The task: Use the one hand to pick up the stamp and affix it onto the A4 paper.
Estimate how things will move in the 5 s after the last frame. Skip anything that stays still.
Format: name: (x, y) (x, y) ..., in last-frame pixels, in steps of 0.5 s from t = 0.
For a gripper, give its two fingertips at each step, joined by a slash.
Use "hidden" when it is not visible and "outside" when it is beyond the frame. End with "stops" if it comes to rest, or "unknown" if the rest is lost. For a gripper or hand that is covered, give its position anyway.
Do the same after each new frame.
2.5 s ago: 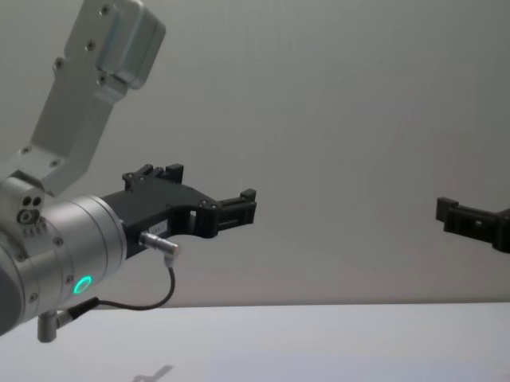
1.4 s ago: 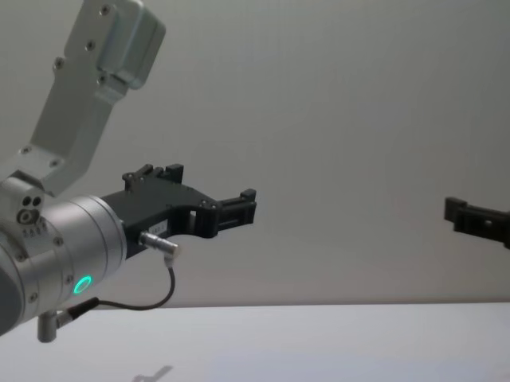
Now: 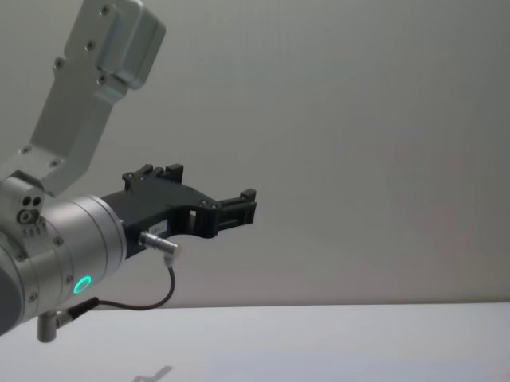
brown wooden stamp: hidden hidden hidden hidden hidden hidden hidden hidden (507, 341) (442, 334) (382, 342)
right gripper: outside outside outside outside outside outside outside outside (497, 321)/(508, 314) (427, 312)/(443, 304) (363, 319)/(382, 310)

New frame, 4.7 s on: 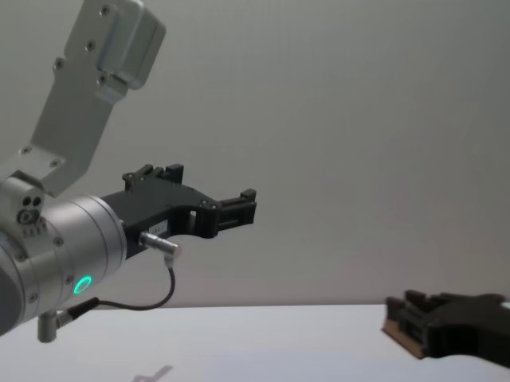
brown wooden stamp: (410, 330) (377, 351) (367, 371) (364, 380) (363, 380) (367, 380) (413, 370) (459, 360) (504, 350) hidden hidden
right gripper: (391, 307)/(410, 299) (357, 331)/(376, 322) (348, 357)/(366, 348) (344, 373)/(362, 363) (343, 375)/(361, 366) (347, 374)/(364, 365) (396, 360)/(412, 350) (444, 345)/(460, 336) (492, 331)/(508, 322) outside outside

